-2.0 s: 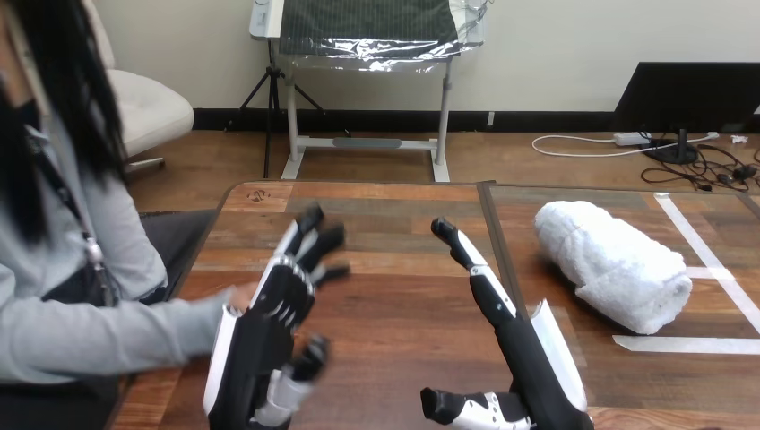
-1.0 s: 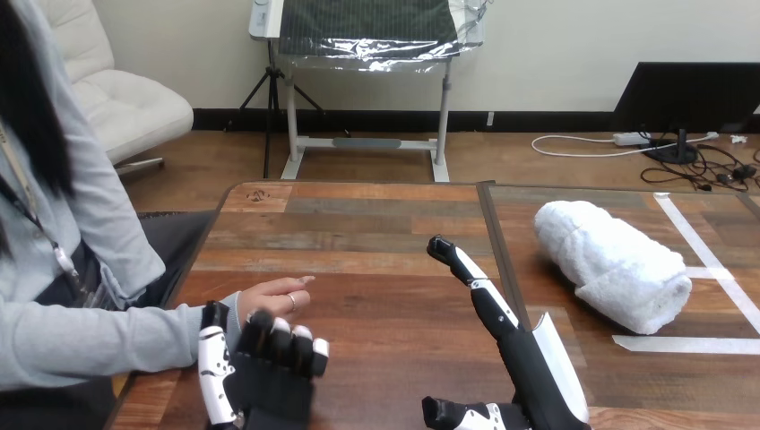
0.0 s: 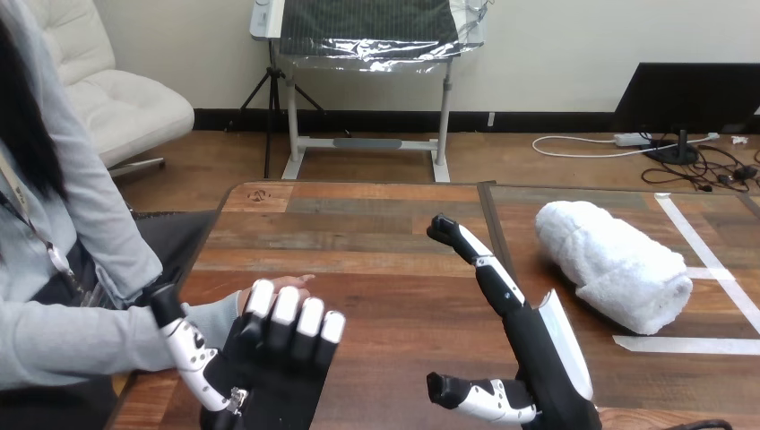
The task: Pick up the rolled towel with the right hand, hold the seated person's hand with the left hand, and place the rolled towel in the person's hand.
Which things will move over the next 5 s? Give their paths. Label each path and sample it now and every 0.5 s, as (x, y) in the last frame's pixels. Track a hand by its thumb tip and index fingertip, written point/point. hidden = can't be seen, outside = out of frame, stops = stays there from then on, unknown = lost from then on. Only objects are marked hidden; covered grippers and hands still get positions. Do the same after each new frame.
left robot hand: (157, 289)/(257, 316) (177, 300)/(303, 281) (207, 313)/(341, 246) (281, 331)/(342, 209) (357, 362)/(358, 186) (404, 386)/(373, 181) (428, 397)/(378, 180) (434, 393)/(377, 179) (439, 393)/(379, 180) (445, 397)/(385, 182) (448, 402)/(392, 186)
right robot hand: (430, 386)/(432, 223) (431, 384)/(432, 223) (432, 382)/(432, 223) (429, 381)/(436, 219) (426, 380)/(436, 215) (427, 375)/(440, 207) (431, 363)/(451, 198) (451, 330)/(484, 182) (511, 255)/(562, 134) (557, 184)/(625, 74) (566, 154)/(637, 55)

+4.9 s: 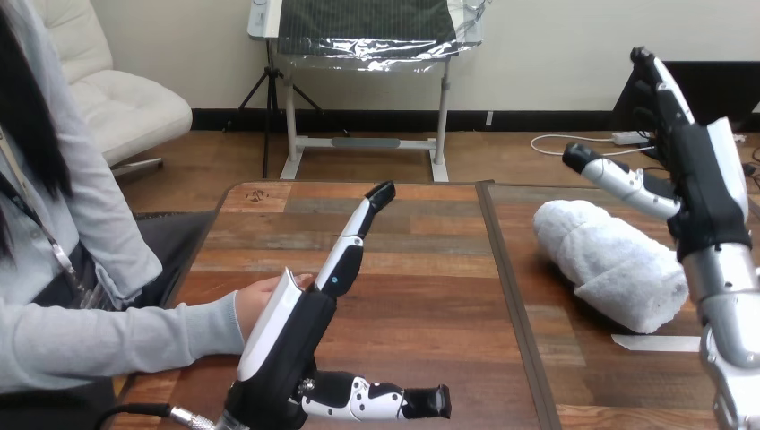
rolled white towel: (612, 265) (612, 265) (612, 265) (612, 265) (613, 266) (614, 276) (619, 279) (622, 284) (624, 286) (620, 286) (609, 286)
left robot hand: (448, 401)/(392, 185) (449, 403)/(394, 188) (448, 404)/(395, 189) (448, 406)/(396, 191) (449, 413)/(398, 197) (449, 416)/(398, 200) (449, 419)/(399, 198) (445, 428)/(399, 205) stops
right robot hand: (566, 153)/(637, 52) (566, 156)/(639, 68) (567, 170)/(639, 103) (570, 191)/(637, 148) (574, 215)/(642, 181) (579, 220)/(650, 192) (577, 232)/(648, 203) (582, 246)/(651, 221) (579, 263)/(650, 245) (573, 274)/(644, 253) (566, 286)/(635, 254)

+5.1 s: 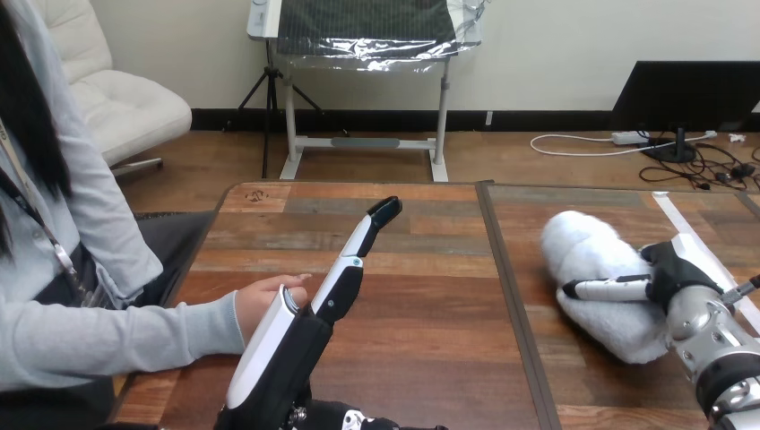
rolled white towel: (607, 286) (591, 284) (585, 272) (578, 258) (563, 240) (547, 217) (533, 193) (518, 190) (513, 191) (518, 187) (522, 183)
left robot hand: (445, 428)/(399, 201) (445, 428)/(398, 199) (445, 428)/(398, 199) (443, 428)/(395, 202) (438, 428)/(386, 204) (427, 415)/(373, 201) (412, 392)/(364, 198) (382, 369)/(345, 191) (341, 356)/(310, 185) (304, 350)/(279, 183) (280, 342)/(254, 180)
right robot hand: (565, 289)/(633, 254) (555, 292)/(618, 251) (551, 276)/(612, 248) (545, 257)/(607, 240) (531, 239)/(592, 224) (517, 217)/(577, 202) (507, 195)/(568, 177) (491, 194)/(554, 171) (488, 197)/(551, 172) (494, 193)/(557, 167) (499, 191)/(563, 164)

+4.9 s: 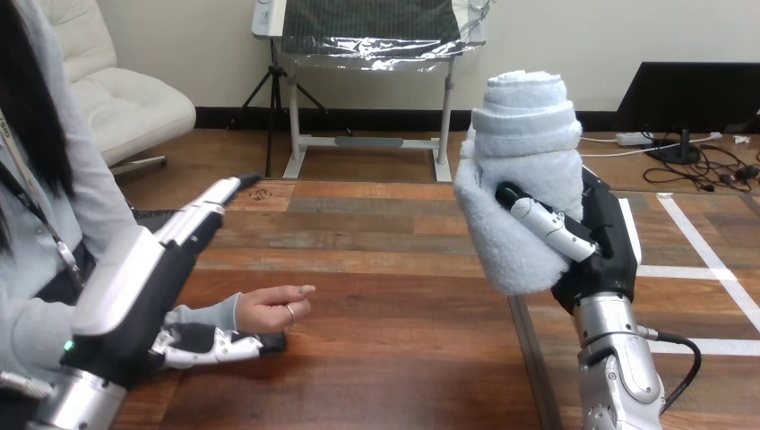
rolled white towel: (521, 183) (522, 184) (525, 182) (530, 180) (536, 181) (534, 187) (536, 188) (538, 188) (538, 189) (542, 190) (547, 189)
left robot hand: (284, 342)/(259, 178) (262, 343)/(236, 186) (259, 367)/(241, 221) (255, 383)/(247, 245) (251, 376)/(249, 246) (248, 368)/(252, 248) (248, 361)/(253, 255) (247, 354)/(255, 262) (245, 348)/(253, 274) (246, 345)/(252, 283) (245, 344)/(247, 286)
right robot hand: (499, 190)/(563, 164) (501, 192)/(565, 166) (503, 192)/(568, 165) (507, 190)/(573, 164) (512, 192)/(580, 164) (510, 199)/(579, 170) (512, 200)/(582, 171) (514, 202)/(585, 173) (515, 203)/(586, 173) (518, 204)/(589, 175) (524, 204)/(596, 177)
human hand: (315, 287)/(310, 305) (317, 290)/(312, 306) (322, 296)/(316, 312) (324, 305)/(317, 318) (319, 302)/(313, 317) (322, 301)/(316, 315) (329, 301)/(321, 316) (336, 301)/(327, 317) (343, 306)/(330, 321) (348, 311)/(335, 324) (351, 310)/(338, 323)

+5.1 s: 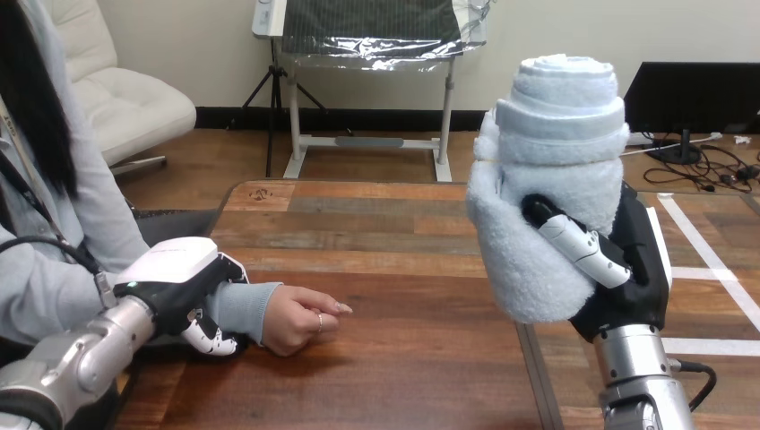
rolled white towel: (549, 189) (543, 192) (537, 194) (531, 197) (510, 228) (490, 259) (470, 270) (451, 277) (429, 286) (393, 311) (391, 316)
left robot hand: (245, 344)/(246, 286) (245, 346)/(245, 287) (245, 347)/(244, 288) (245, 348)/(243, 289) (246, 359)/(249, 293) (247, 370)/(254, 297) (259, 360)/(268, 281) (275, 345)/(283, 260) (291, 330)/(300, 240) (294, 337)/(298, 241) (297, 340)/(299, 242)
right robot hand: (525, 204)/(597, 177) (519, 207)/(591, 179) (513, 210)/(585, 182) (507, 213)/(578, 184) (488, 239)/(554, 209) (469, 264)/(530, 234) (448, 277)/(504, 240) (426, 285)/(478, 241) (401, 298)/(450, 244) (363, 335)/(404, 261) (362, 340)/(403, 266)
human hand: (352, 310)/(338, 323) (353, 308)/(341, 322) (354, 306)/(343, 321) (355, 304)/(346, 320) (348, 311)/(351, 334) (340, 318)/(356, 348) (338, 294)/(367, 327) (337, 261)/(378, 297) (336, 222)/(393, 263) (325, 192)/(393, 240) (334, 194)/(388, 241)

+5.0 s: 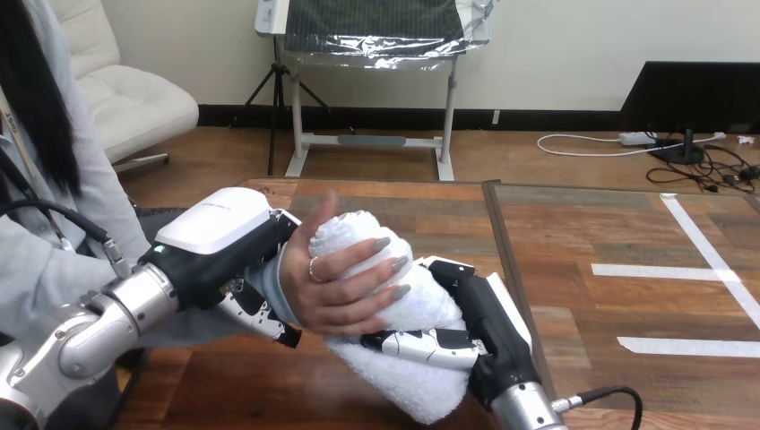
rolled white towel: (391, 316) (389, 317) (389, 313) (390, 310) (391, 306) (392, 303) (393, 305) (393, 311) (392, 317) (389, 324) (387, 335)
left robot hand: (297, 340)/(299, 242) (302, 336)/(306, 238) (309, 336)/(309, 236) (311, 335)/(311, 233) (313, 334)/(314, 230) (314, 333)/(318, 227) (323, 338)/(328, 221) (330, 343)/(341, 214) (331, 349)/(343, 215) (327, 359)/(338, 217) (327, 368)/(341, 226)
right robot hand: (362, 340)/(403, 266) (360, 340)/(401, 266) (359, 334)/(401, 259) (359, 332)/(401, 256) (360, 328)/(401, 254) (361, 324)/(401, 252) (363, 322)/(400, 251) (368, 315)/(398, 247) (372, 310)/(394, 249) (372, 312)/(389, 255) (372, 312)/(386, 259)
human hand: (334, 194)/(388, 241) (350, 215)/(379, 239) (347, 213)/(372, 232) (343, 214)/(370, 227) (344, 213)/(370, 225) (344, 213)/(369, 222) (349, 211)/(374, 221) (353, 208)/(377, 220) (352, 208)/(375, 223) (342, 219)/(368, 233) (340, 232)/(365, 245)

